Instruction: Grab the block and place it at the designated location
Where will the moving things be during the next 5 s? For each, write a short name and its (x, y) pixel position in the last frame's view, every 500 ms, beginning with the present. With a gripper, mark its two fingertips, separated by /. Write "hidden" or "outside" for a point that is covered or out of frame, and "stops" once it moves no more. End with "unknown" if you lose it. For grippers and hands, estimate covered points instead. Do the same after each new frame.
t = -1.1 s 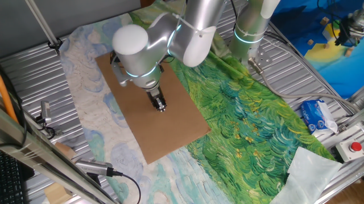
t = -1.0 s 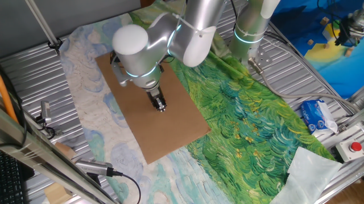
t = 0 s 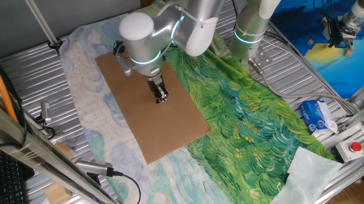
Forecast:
robot gripper: (161, 102)/(167, 100) (159, 102)/(165, 100) (157, 102)/(163, 100) (158, 103)/(164, 101) (160, 105)/(165, 103) (159, 104)/(164, 102) (155, 103)/(159, 101) (150, 105)/(155, 103) (147, 111)/(154, 109) (150, 114)/(158, 112) (151, 117)/(160, 113)

